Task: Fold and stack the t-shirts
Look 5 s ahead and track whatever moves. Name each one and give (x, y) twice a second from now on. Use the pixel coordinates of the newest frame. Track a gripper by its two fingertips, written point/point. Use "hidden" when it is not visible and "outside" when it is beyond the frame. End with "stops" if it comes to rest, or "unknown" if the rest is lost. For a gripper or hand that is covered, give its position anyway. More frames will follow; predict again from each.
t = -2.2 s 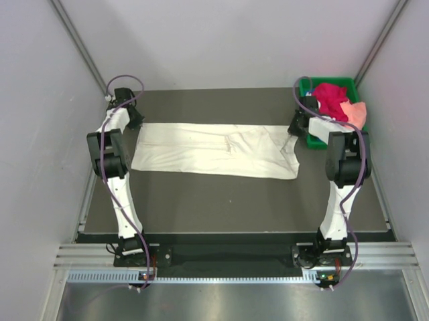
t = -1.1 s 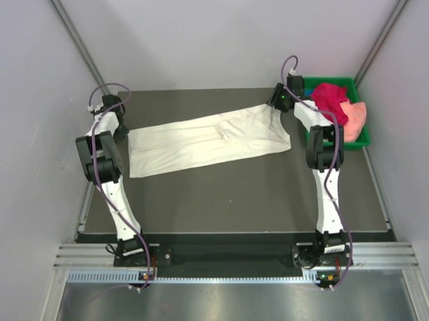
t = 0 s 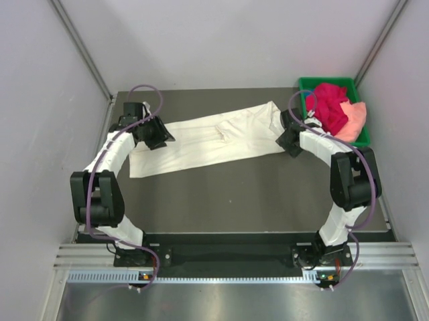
robot's left gripper: (167, 144)/(174, 139) (166, 142)/(174, 137) (165, 135)/(173, 130) (157, 137)/(166, 132) (134, 155)/(143, 149) (133, 158)/(140, 153) (135, 151)/(135, 151) (132, 157)/(137, 154) (137, 152)/(142, 148) (135, 149)/(137, 148) (134, 149)/(134, 149)
robot's right gripper: (283, 146)/(291, 153) (283, 144)/(289, 151) (289, 140)/(291, 142) (283, 114)/(288, 117) (282, 107)/(289, 112) (273, 127)/(282, 132) (243, 149)/(251, 155) (256, 144)/(264, 151) (257, 143)/(266, 149) (263, 141)/(271, 148) (265, 141)/(273, 148)

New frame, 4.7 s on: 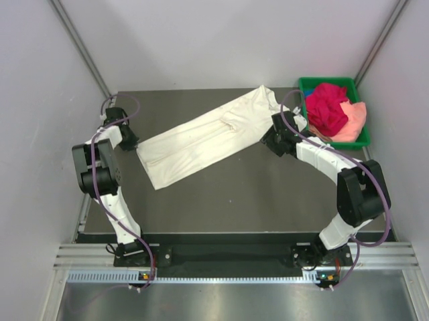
cream t-shirt: (215, 137) (205, 140) (195, 148) (186, 155) (186, 155) (193, 152) (212, 144) stops
robot's left gripper: (136, 148)/(136, 148) (126, 156)/(126, 156) (110, 182)/(110, 182) (106, 171)/(114, 165) (154, 154)/(164, 150) (163, 154)/(172, 149) (165, 161)/(175, 156) (152, 152)/(162, 144) (142, 149)/(148, 140) (146, 151)/(152, 142) (147, 152)/(152, 143)
robot's right gripper: (264, 141)/(272, 148) (266, 139)/(276, 146) (262, 137)/(272, 143) (256, 125)/(266, 130) (256, 117)/(262, 121) (267, 115)/(267, 115) (280, 100)/(284, 104) (243, 136)/(251, 143) (195, 197)/(204, 203) (189, 202)/(196, 208) (186, 206)/(191, 210)

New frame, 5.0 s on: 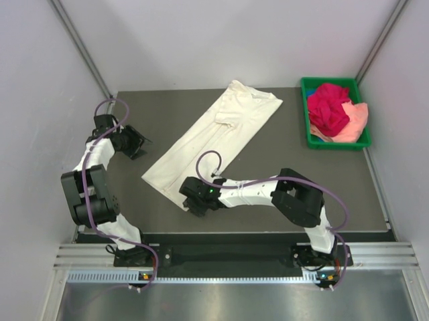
cream t-shirt: (212, 144) (215, 147) (225, 154) (236, 164) (239, 166) (239, 166) (239, 167) (239, 166) (240, 165) (240, 164) (240, 151)
robot's left gripper: (147, 152)/(152, 143) (154, 154)/(160, 145) (174, 177)/(184, 172) (188, 214)/(198, 211) (198, 224)/(205, 221) (196, 230)/(204, 227) (197, 235)/(205, 233) (200, 235)/(206, 233) (205, 231)/(205, 231) (213, 217)/(213, 217) (213, 181)/(213, 181)
robot's right gripper: (186, 206)/(191, 210) (197, 209)/(197, 209) (254, 229)/(254, 229) (268, 232)/(268, 232) (270, 231)/(270, 231) (271, 232)/(271, 232) (271, 233)/(271, 233) (271, 233)/(271, 233) (272, 234)/(272, 234) (274, 229)/(274, 229) (275, 190)/(275, 190)

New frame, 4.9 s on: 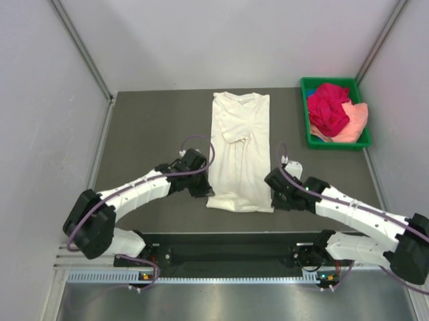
cream t-shirt: (240, 153) (240, 144) (240, 139) stops
robot's left gripper: (213, 194)/(213, 194) (212, 153)/(212, 153) (214, 135)/(214, 135) (214, 131)/(214, 131) (204, 135)/(207, 133) (221, 147)/(222, 146) (219, 127)/(220, 126) (204, 144)/(208, 142) (205, 164)/(211, 161) (207, 168)/(213, 165) (210, 171)/(210, 171)
robot's right gripper: (276, 203)/(276, 203) (271, 163)/(271, 163) (271, 141)/(271, 141) (270, 138)/(270, 138) (267, 138)/(270, 138) (263, 144)/(264, 144) (266, 128)/(267, 128) (268, 141)/(274, 141) (265, 170)/(274, 170) (264, 171)/(272, 171) (269, 173)/(269, 173)

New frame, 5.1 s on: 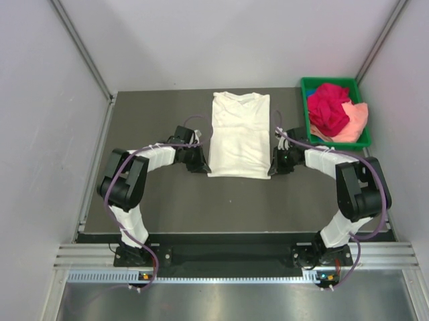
robot's left gripper: (210, 172)/(210, 172) (210, 172)/(210, 172) (210, 174)/(210, 174) (206, 181)/(208, 181) (221, 172)/(222, 171) (216, 177)/(217, 176) (209, 177)/(211, 176) (202, 179)/(207, 176) (204, 186)/(209, 182) (205, 183)/(210, 180) (204, 181)/(209, 177)
robot's right gripper: (269, 174)/(269, 174) (271, 175)/(271, 175) (273, 177)/(273, 177) (277, 177)/(280, 177) (254, 166)/(255, 166) (250, 177)/(251, 177) (265, 176)/(267, 177) (274, 177)/(279, 178) (278, 177)/(284, 183) (274, 181)/(278, 187) (273, 178)/(277, 184)

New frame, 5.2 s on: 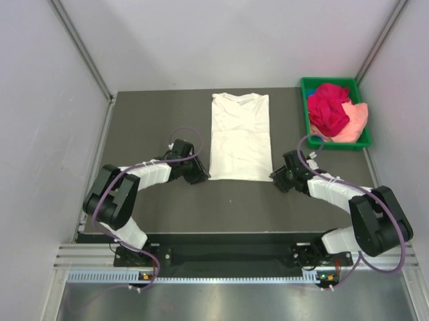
cream t-shirt: (241, 138) (241, 138) (241, 138) (240, 141) (239, 148) (239, 154) (239, 152) (239, 141) (239, 132) (237, 127) (235, 126)
robot's left gripper: (205, 180)/(209, 176) (208, 176)/(211, 175) (205, 178)/(210, 175) (208, 177)/(209, 177) (210, 182)/(210, 182) (211, 199)/(211, 199) (211, 192)/(211, 192) (209, 155)/(209, 155) (207, 112)/(207, 112) (204, 106)/(204, 106) (201, 106)/(201, 106)
robot's right gripper: (272, 177)/(275, 183) (272, 178)/(273, 179) (273, 179)/(273, 179) (273, 178)/(273, 178) (273, 180)/(273, 180) (279, 191)/(279, 191) (281, 182)/(281, 182) (279, 145)/(279, 145) (272, 106)/(272, 106) (263, 97)/(263, 97) (259, 97)/(259, 97)

